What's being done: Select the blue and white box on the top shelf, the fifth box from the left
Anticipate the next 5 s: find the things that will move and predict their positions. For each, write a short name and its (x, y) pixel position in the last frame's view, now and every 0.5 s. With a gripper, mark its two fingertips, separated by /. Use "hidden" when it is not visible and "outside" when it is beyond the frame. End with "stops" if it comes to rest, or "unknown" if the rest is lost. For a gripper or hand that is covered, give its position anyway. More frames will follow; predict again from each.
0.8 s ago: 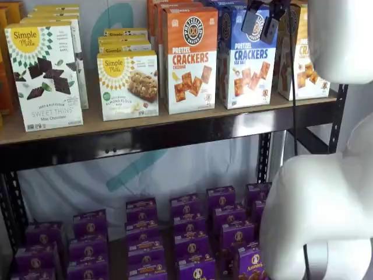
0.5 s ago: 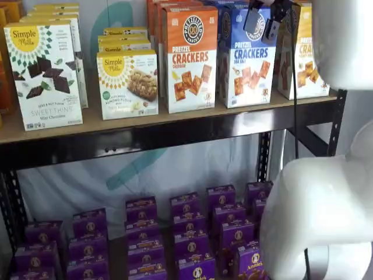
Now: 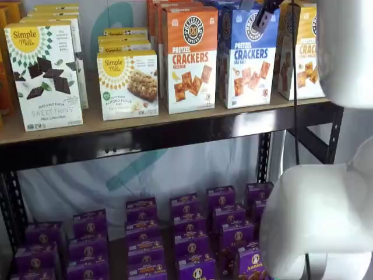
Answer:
blue and white pretzel cracker box: (248, 57) (248, 57) (248, 57) (248, 57) (249, 57) (250, 57) (251, 57) (252, 57) (252, 57) (254, 57) (259, 60)
robot gripper: (245, 9)/(258, 30) (246, 6)/(254, 21) (247, 7)/(252, 18) (248, 13)/(251, 24) (250, 18)/(253, 30) (251, 21)/(255, 34) (251, 24)/(258, 38) (252, 26)/(258, 40) (252, 28)/(258, 40) (255, 28)/(260, 40) (260, 30)/(266, 41)

